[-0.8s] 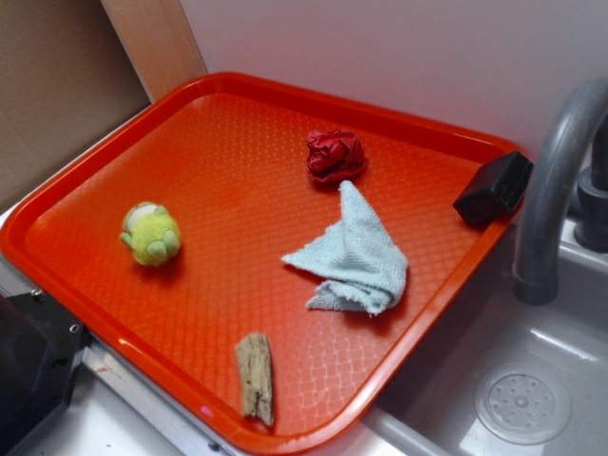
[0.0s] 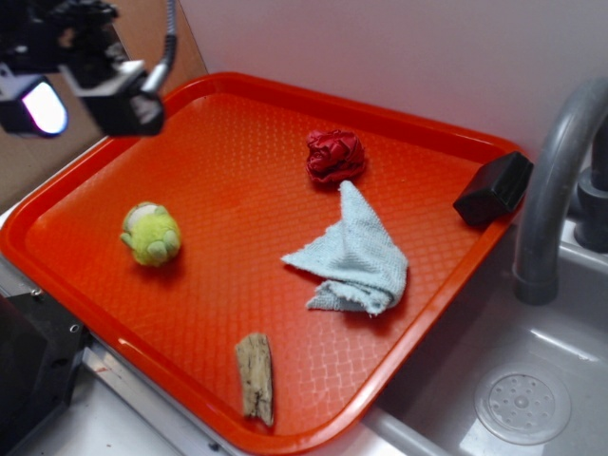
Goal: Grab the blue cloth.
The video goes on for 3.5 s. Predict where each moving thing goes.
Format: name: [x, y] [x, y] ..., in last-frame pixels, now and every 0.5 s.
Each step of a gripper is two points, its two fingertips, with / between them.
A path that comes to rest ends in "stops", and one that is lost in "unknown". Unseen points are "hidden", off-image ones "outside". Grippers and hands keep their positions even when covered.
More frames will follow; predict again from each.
light blue cloth: [353, 256] [353, 256] [353, 256] [355, 258] [357, 260] [312, 227] [238, 171] [178, 126]
black robot gripper: [49, 133]/[112, 133] [144, 166]/[196, 154] [163, 173]/[213, 158] [235, 209]/[291, 200] [306, 244]/[370, 242] [298, 217]/[352, 217] [236, 148]/[269, 147] [187, 93]/[203, 90]

